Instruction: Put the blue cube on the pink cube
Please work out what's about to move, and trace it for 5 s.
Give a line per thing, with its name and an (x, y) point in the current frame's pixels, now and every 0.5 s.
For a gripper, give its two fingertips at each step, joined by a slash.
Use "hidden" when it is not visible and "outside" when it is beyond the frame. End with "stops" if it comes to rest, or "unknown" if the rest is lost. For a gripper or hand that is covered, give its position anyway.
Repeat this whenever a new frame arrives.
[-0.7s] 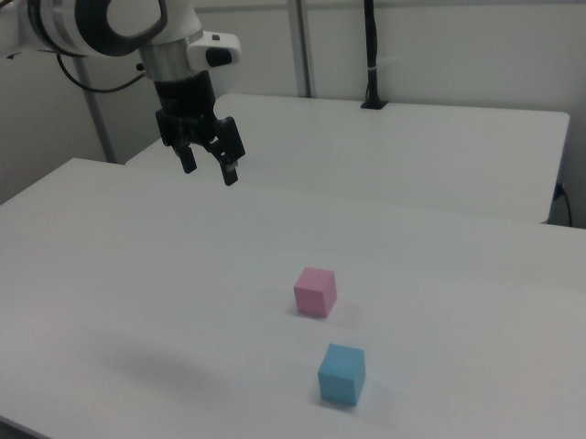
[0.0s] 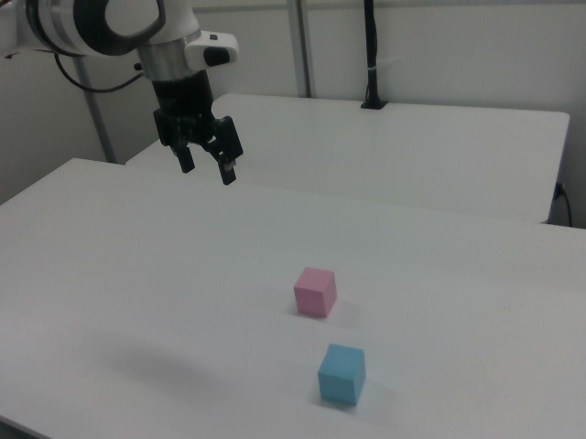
blue cube: (342, 374) (342, 374) (342, 374) (342, 374) (342, 374) (336, 357) (323, 318) (311, 279) (308, 261) (313, 261) (316, 264)
gripper: (228, 181)/(190, 170) (229, 181)/(192, 171) (274, 206)/(220, 206) (332, 282)/(275, 278) (368, 348)/(314, 343) (367, 369)/(314, 363) (349, 377)/(317, 371) (331, 292)/(299, 284) (315, 257)/(288, 250) (324, 266)/(298, 262) (332, 271)/(298, 266)

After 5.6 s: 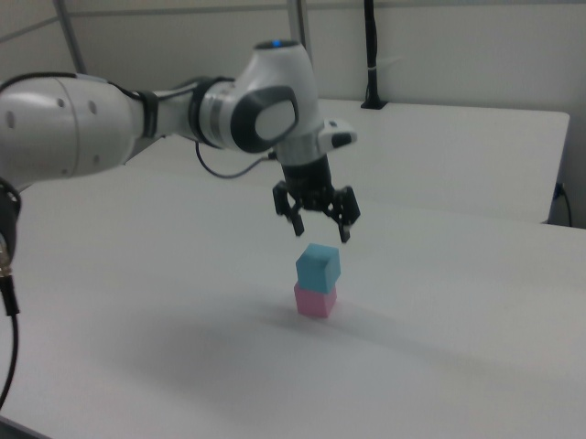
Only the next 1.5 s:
gripper: (342, 236)/(300, 229) (288, 191)/(252, 176) (248, 160)/(212, 147) (255, 165)/(215, 154)

